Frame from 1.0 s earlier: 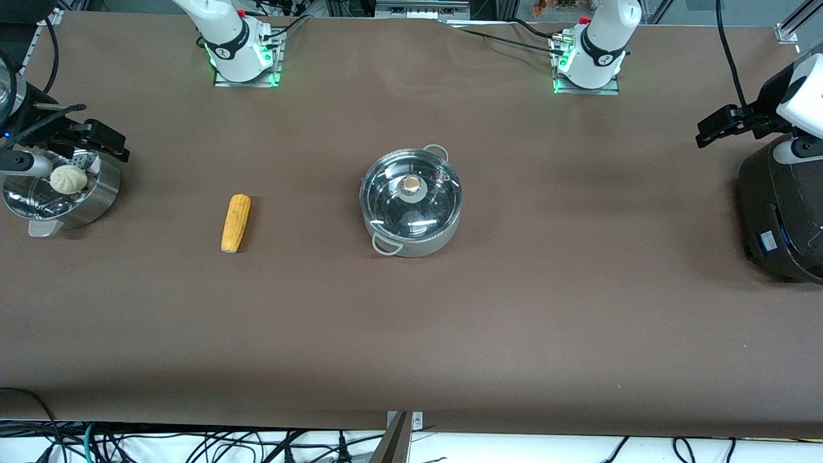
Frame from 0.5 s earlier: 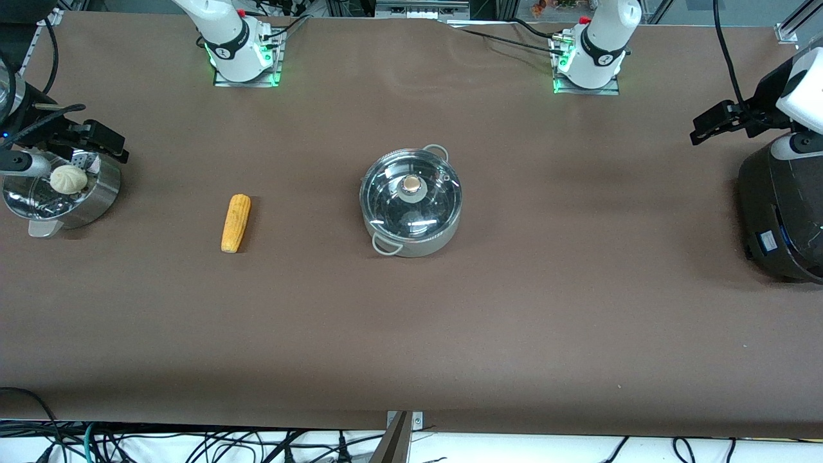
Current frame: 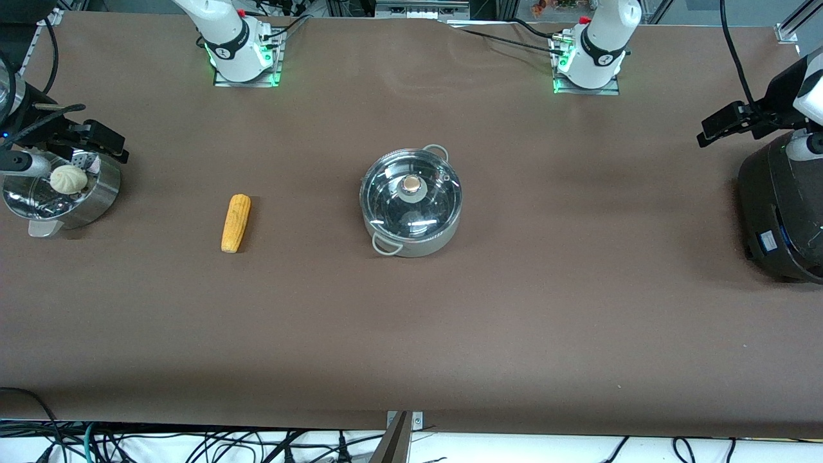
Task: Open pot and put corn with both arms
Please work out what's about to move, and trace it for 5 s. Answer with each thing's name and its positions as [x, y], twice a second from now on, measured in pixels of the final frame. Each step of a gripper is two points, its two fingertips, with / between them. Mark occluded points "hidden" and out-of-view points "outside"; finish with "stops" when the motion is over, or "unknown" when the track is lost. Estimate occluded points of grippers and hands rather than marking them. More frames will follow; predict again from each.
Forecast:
yellow corn cob: [235, 223] [235, 223] [235, 223] [235, 223] [235, 223] [235, 223] [235, 224] [225, 224] [211, 224] [198, 224] [217, 217]
glass pot lid with knob: [411, 193] [411, 193] [411, 193] [411, 193] [411, 193] [411, 193] [411, 193] [411, 193] [411, 193] [411, 193] [431, 196]
robot's left gripper: [701, 142]/[752, 134] [699, 148]/[749, 141] [695, 149]/[745, 142] [695, 160]/[745, 154] [603, 171]/[650, 162] [462, 194]/[502, 184] [400, 187]/[438, 177] [398, 189]/[435, 180] [395, 191]/[431, 183] [401, 192]/[421, 187] [402, 193]/[422, 188]
robot's right gripper: [74, 156]/[124, 159] [74, 156]/[124, 159] [80, 158]/[130, 161] [145, 186]/[189, 186] [198, 210]/[233, 216] [219, 217]/[252, 222] [227, 221]/[245, 223] [212, 223]/[224, 225] [197, 224]/[211, 226] [189, 222]/[204, 224] [190, 215]/[206, 217]

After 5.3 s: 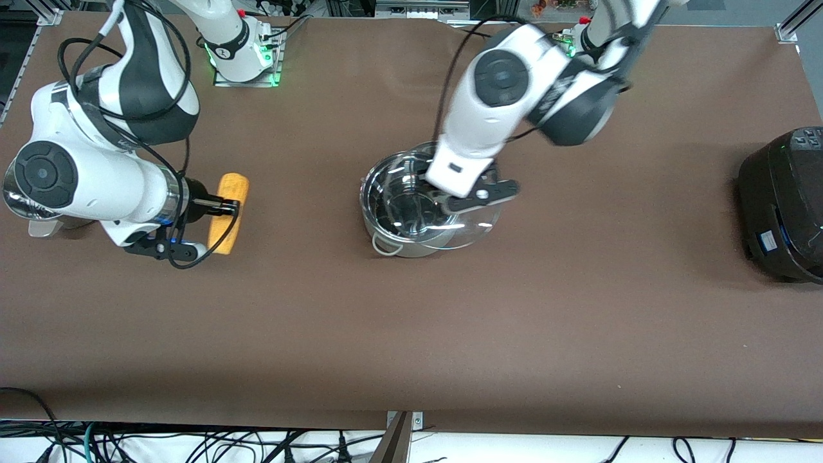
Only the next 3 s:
yellow corn cob: [228, 213] [305, 204] [382, 194] [407, 195] [401, 199] stops
glass pot lid with knob: [441, 198] [503, 217] [566, 237] [580, 240] stops
robot's left gripper: [435, 191]/[457, 186] [561, 221]/[583, 219] [583, 240]/[602, 242] [576, 237]/[595, 239] [583, 229]/[618, 233] [648, 160]/[699, 163] [672, 139]/[723, 135]
robot's right gripper: [226, 208]/[239, 210] [330, 201]/[343, 201] [388, 190]/[401, 191] [395, 198]/[411, 198] [373, 206]/[409, 207] [264, 213]/[308, 218] [106, 199]/[151, 208]

